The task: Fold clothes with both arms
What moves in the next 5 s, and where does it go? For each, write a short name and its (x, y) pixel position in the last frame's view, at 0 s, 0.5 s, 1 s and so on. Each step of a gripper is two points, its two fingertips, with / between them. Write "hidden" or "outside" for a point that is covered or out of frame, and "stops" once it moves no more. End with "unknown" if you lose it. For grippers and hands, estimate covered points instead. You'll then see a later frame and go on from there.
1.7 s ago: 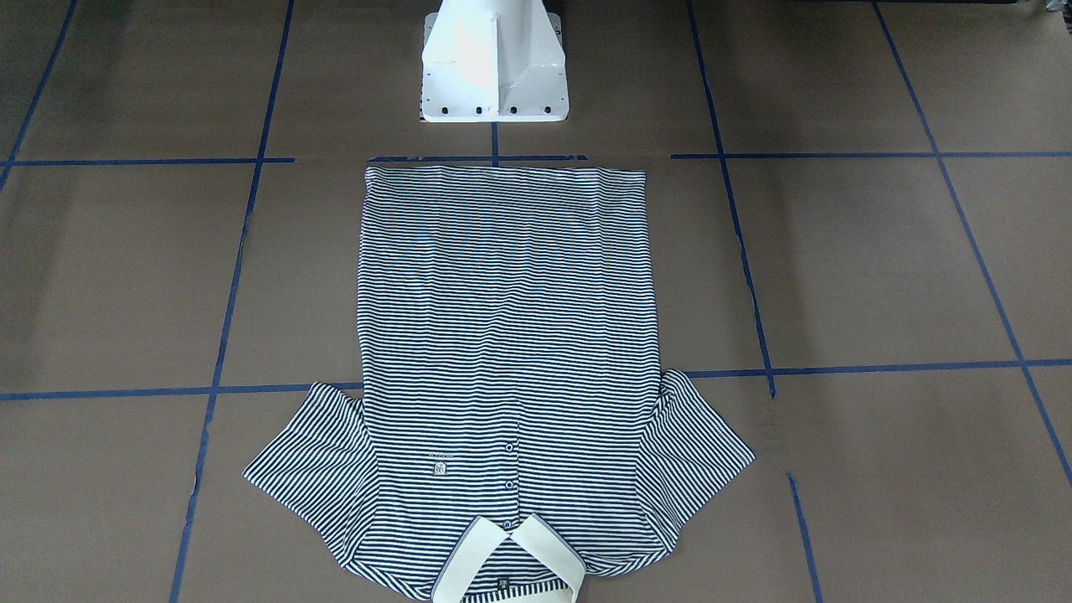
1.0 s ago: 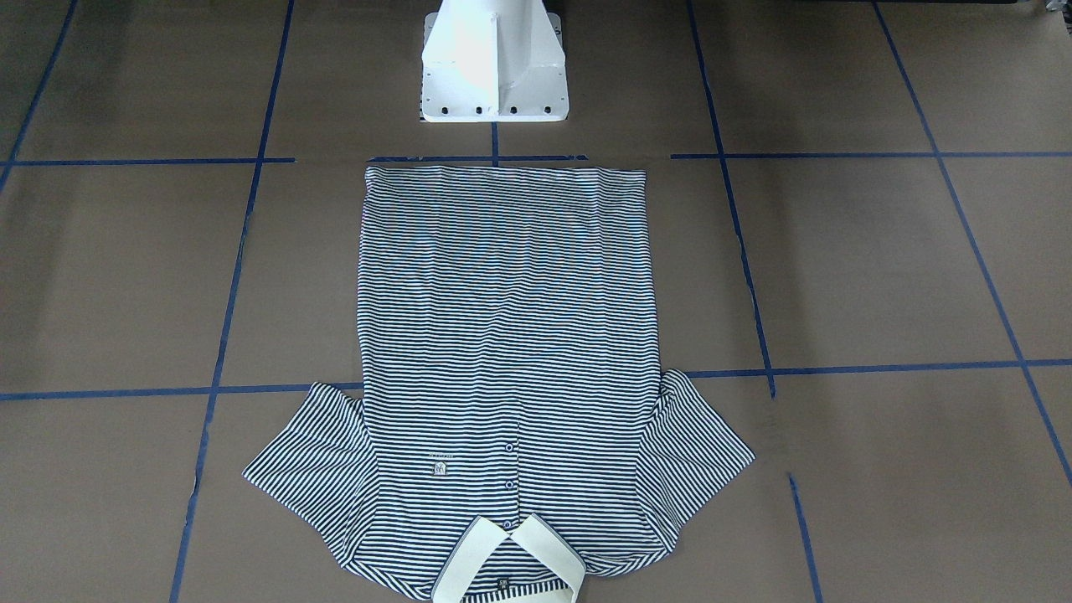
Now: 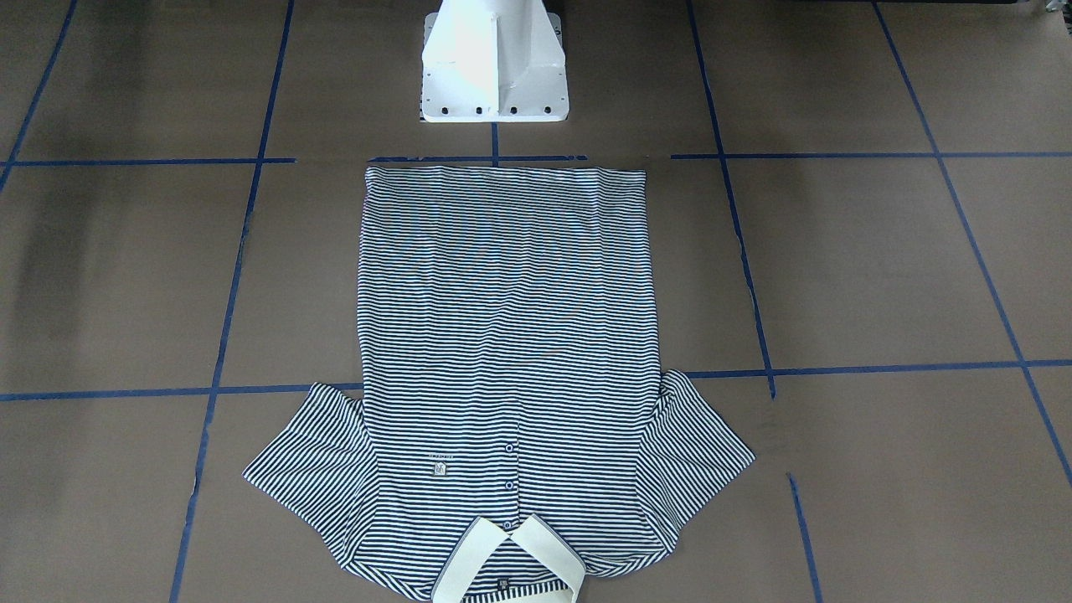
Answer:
robot's left gripper: outside outside outside/(1070, 285) outside/(1070, 286) outside/(1070, 286) stops
robot's right gripper: outside (85, 407)/(15, 427) (207, 452)/(139, 466) (271, 458)/(206, 468) (297, 473)/(233, 482) (292, 474)/(229, 482) (287, 469)/(229, 476) (281, 469)/(233, 475) (275, 471)/(242, 475) (271, 473)/(270, 473) (340, 449)/(338, 449)

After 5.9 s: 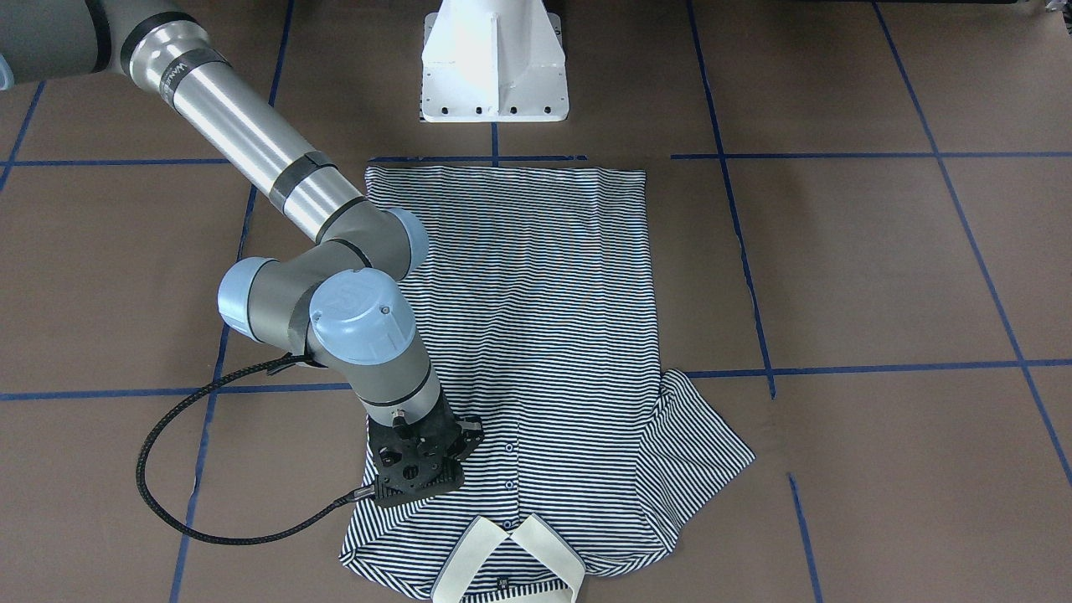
robot's left gripper: outside outside outside outside/(1056, 318) (962, 412)/(889, 403) (834, 468)/(771, 474) (773, 450)/(716, 460) (772, 452)/(718, 463) (765, 453)/(716, 462) (758, 455)/(718, 462) (730, 459)/(722, 461)
robot's right gripper: (449, 475)/(447, 475) (464, 485)/(462, 485) (485, 482)/(460, 489) (487, 443)/(418, 453) (442, 390)/(370, 396) (430, 389)/(359, 395) (432, 390)/(359, 396) (431, 391)/(359, 396) stops

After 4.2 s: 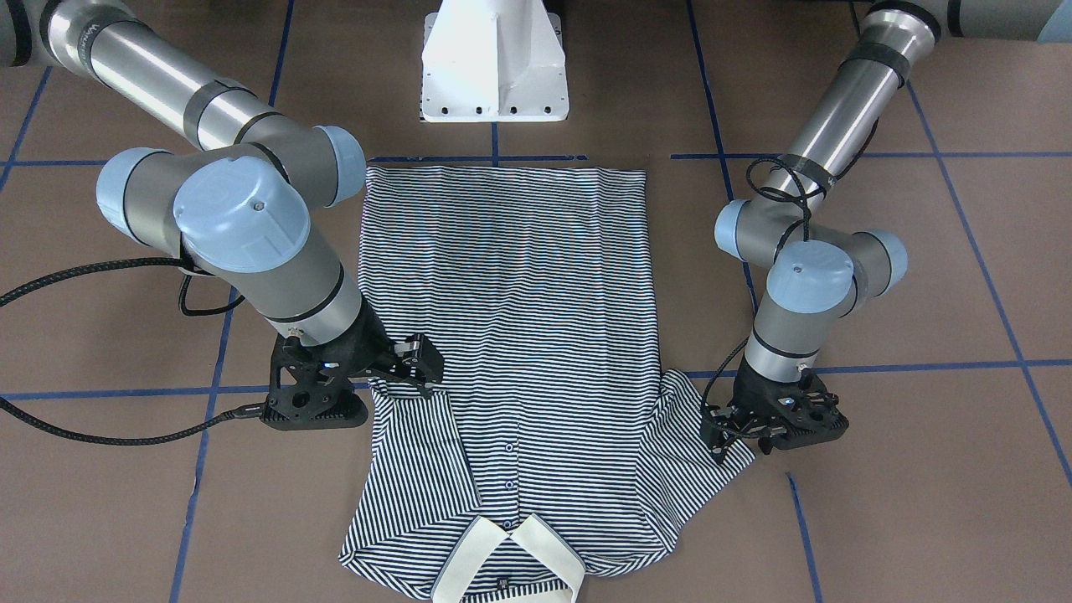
robot's left gripper: (762, 452)/(715, 461) (752, 457)/(721, 463) (721, 459)/(720, 460) (676, 458)/(674, 458) (606, 464)/(604, 464) (590, 458)/(576, 461) (600, 446)/(543, 456) (636, 384)/(575, 386) (681, 305)/(620, 302) (680, 270)/(618, 263) (676, 268)/(614, 259)
robot's right gripper: (428, 393)/(356, 397) (426, 394)/(353, 398) (423, 395)/(351, 399) (424, 395)/(352, 399) (412, 399)/(339, 403) (373, 407)/(300, 410) (366, 405)/(293, 407) (369, 343)/(304, 343) (381, 227)/(327, 223) (399, 180)/(350, 175) (395, 183)/(348, 176)

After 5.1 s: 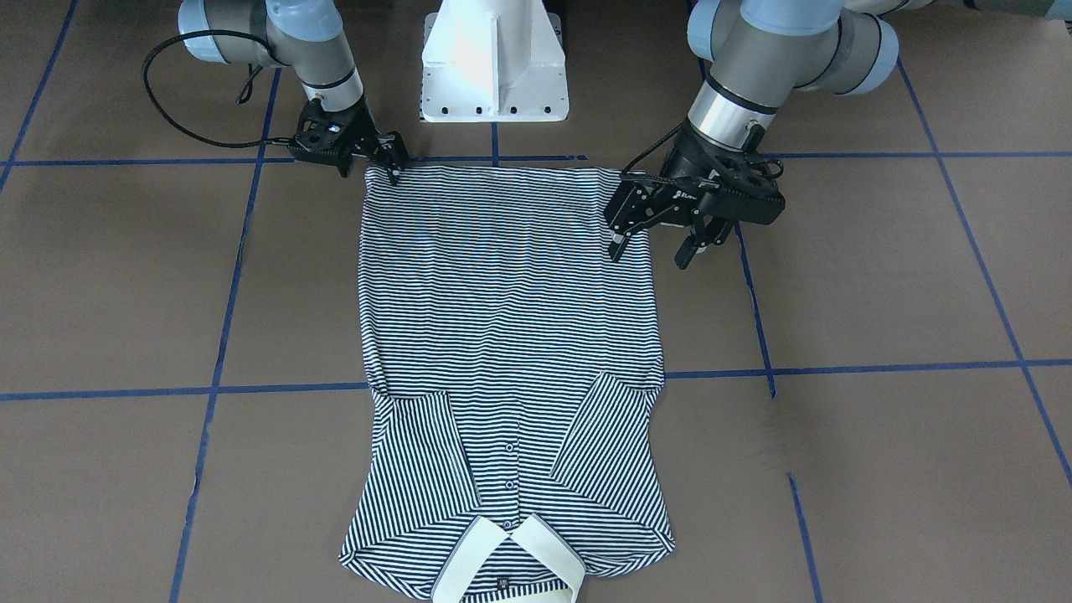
robot's left gripper: (676, 268)/(614, 259) (676, 268)/(614, 259) (676, 267)/(614, 259) (676, 269)/(615, 261) (632, 236)/(576, 232) (613, 167)/(567, 176) (642, 163)/(598, 178) (656, 170)/(613, 186) (656, 173)/(615, 189) (654, 176)/(618, 190) (646, 180)/(623, 190)
robot's right gripper: (396, 182)/(349, 176) (396, 180)/(352, 174) (386, 182)/(361, 179) (375, 181)/(374, 181) (373, 177)/(372, 177) stops

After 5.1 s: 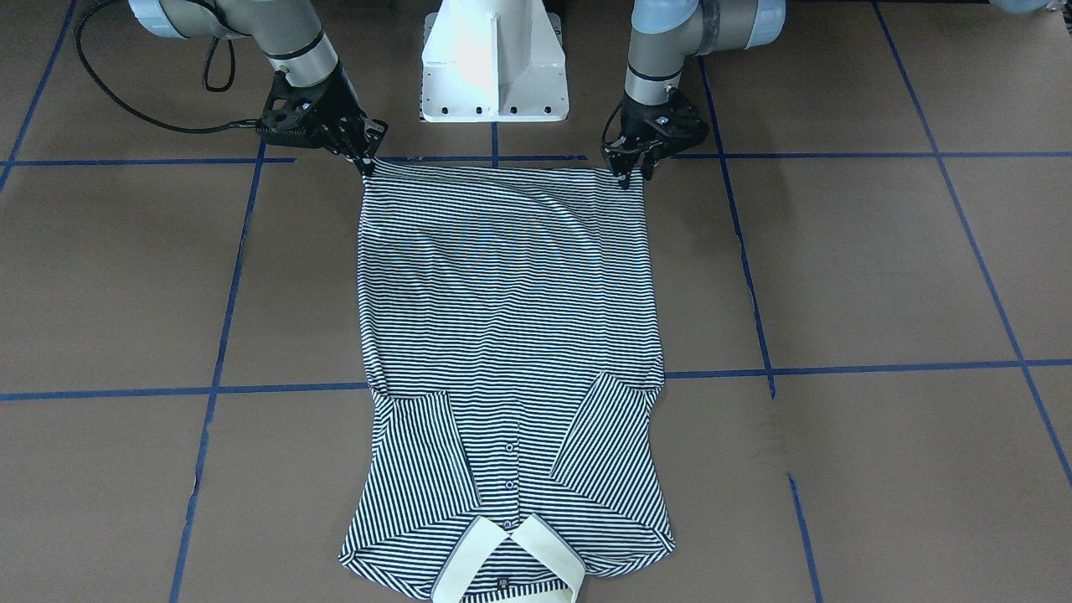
striped polo shirt: (509, 390) (506, 379) (503, 368) (501, 348) (500, 290) (501, 277) (504, 309) (507, 341) (508, 347) stops
robot's left gripper: (646, 180)/(622, 189) (634, 182)/(625, 186) (625, 173)/(624, 173) (610, 110)/(609, 111) (608, 42)/(606, 42) (620, 66)/(618, 66) (651, 143)/(649, 143) (671, 216)/(670, 216) (676, 287)/(674, 287) (698, 346)/(696, 347) (698, 361)/(696, 362)
robot's right gripper: (371, 173)/(370, 173) (370, 174)/(369, 173) (365, 169)/(363, 169) (340, 114)/(339, 114) (333, 70)/(332, 70) (340, 122)/(338, 123) (338, 210)/(337, 210) (339, 292)/(337, 291) (348, 355)/(347, 355) (347, 396)/(345, 396) (346, 420)/(345, 420)

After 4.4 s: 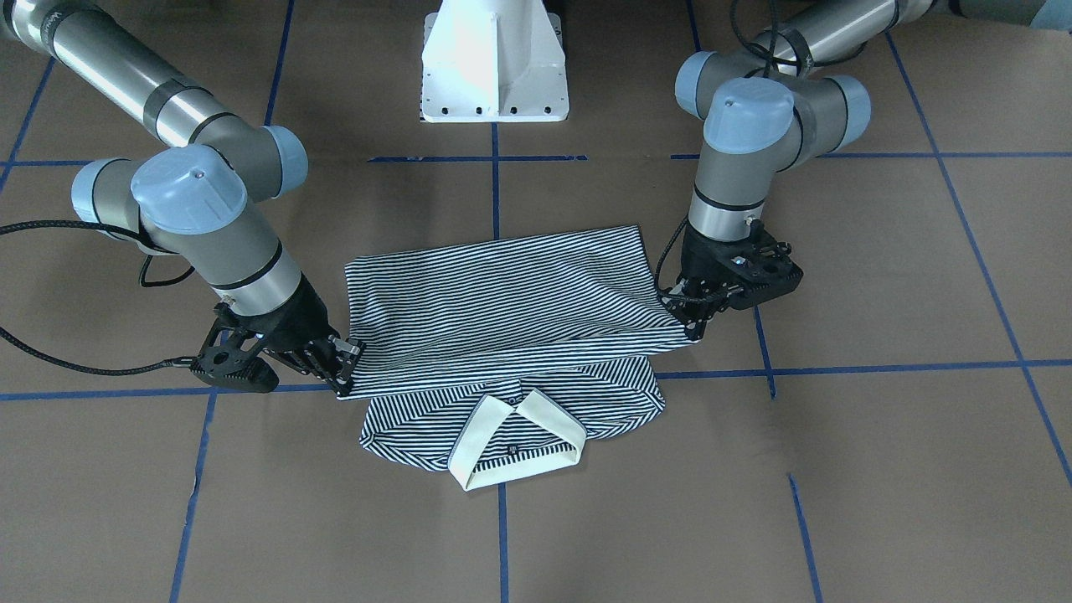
striped polo shirt: (509, 350) (509, 351) (509, 352) (509, 353) (509, 353) (509, 353) (509, 353) (509, 353) (509, 353) (506, 351) (487, 325)
robot's left gripper: (691, 334)/(690, 334) (702, 358)/(700, 359) (689, 365)/(687, 366) (691, 365)/(680, 369) (711, 353)/(658, 370) (698, 339)/(642, 354) (691, 329)/(634, 342) stops
robot's right gripper: (349, 390)/(348, 389) (345, 414)/(344, 414) (347, 426)/(345, 426) (355, 428)/(333, 424) (373, 412)/(315, 405) (367, 325)/(313, 321) (389, 284)/(337, 281) (390, 278)/(339, 273) (379, 279)/(358, 277) (365, 277)/(365, 277) (363, 226)/(363, 226)

